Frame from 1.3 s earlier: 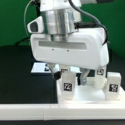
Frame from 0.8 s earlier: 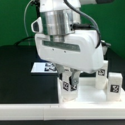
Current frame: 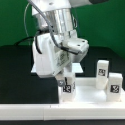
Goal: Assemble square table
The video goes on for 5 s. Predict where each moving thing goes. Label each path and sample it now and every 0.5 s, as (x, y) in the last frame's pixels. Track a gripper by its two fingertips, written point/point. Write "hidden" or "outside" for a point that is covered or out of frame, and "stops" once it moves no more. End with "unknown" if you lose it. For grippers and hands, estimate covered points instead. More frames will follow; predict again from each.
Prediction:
gripper: (67, 81)/(63, 85) (67, 78)/(73, 86) (61, 81)/(81, 85) (63, 82)/(78, 84) (66, 81)/(70, 85) (71, 82)/(68, 86) (71, 81)/(72, 87) (66, 81)/(78, 87) (62, 82)/(80, 85) (66, 82)/(72, 85) (70, 82)/(68, 86)

